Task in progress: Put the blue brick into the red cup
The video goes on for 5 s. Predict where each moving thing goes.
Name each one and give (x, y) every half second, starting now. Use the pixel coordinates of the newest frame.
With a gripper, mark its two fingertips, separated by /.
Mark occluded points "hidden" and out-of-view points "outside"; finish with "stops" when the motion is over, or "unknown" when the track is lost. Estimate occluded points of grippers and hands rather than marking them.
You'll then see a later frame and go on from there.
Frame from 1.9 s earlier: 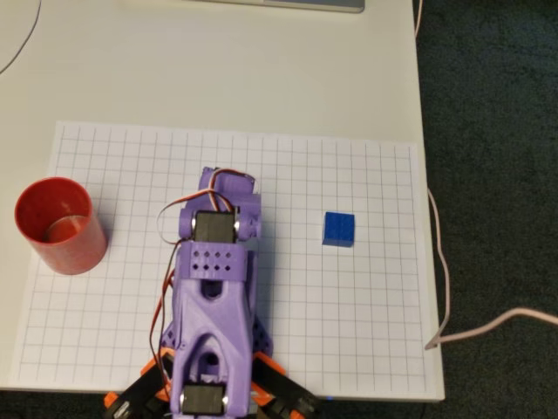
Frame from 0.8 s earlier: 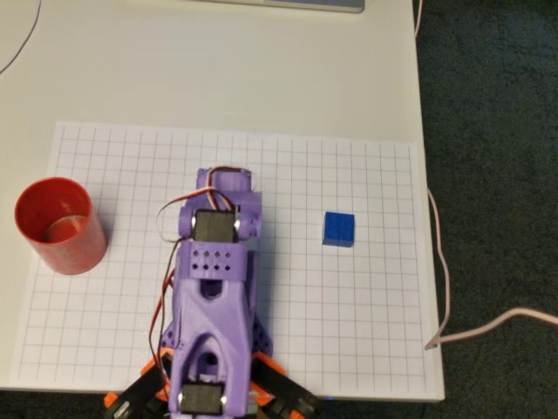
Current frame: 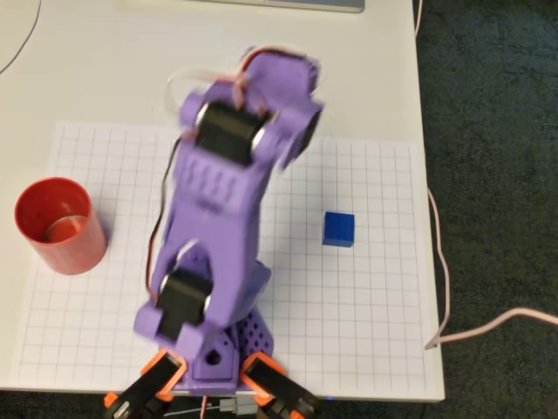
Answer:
gripper: (303, 86)/(303, 86) (370, 165)/(370, 165) (337, 223)/(337, 223) (333, 228)/(333, 228) (341, 218)/(341, 218) (335, 223)/(353, 145) (321, 249)/(333, 169) (338, 247)/(347, 166) (337, 248)/(338, 228) (362, 224)/(369, 204) (289, 85)/(291, 61)

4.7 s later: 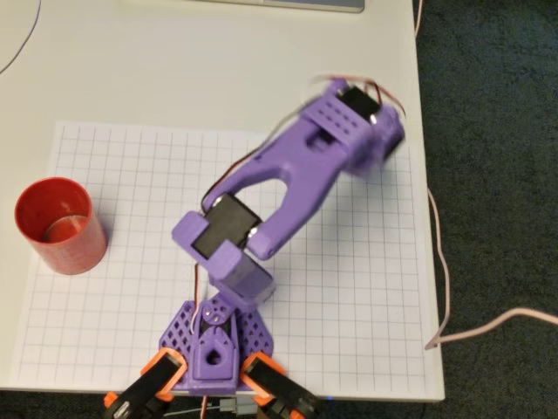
gripper: (370, 164)/(378, 143) (201, 67)/(197, 41) (45, 137)/(27, 115) (59, 212)/(38, 190) (52, 223)/(34, 200) (60, 225)/(35, 188) (65, 211)/(5, 119) (64, 210)/(63, 209) (173, 71)/(173, 71) (241, 70)/(241, 70) (238, 117)/(238, 117)

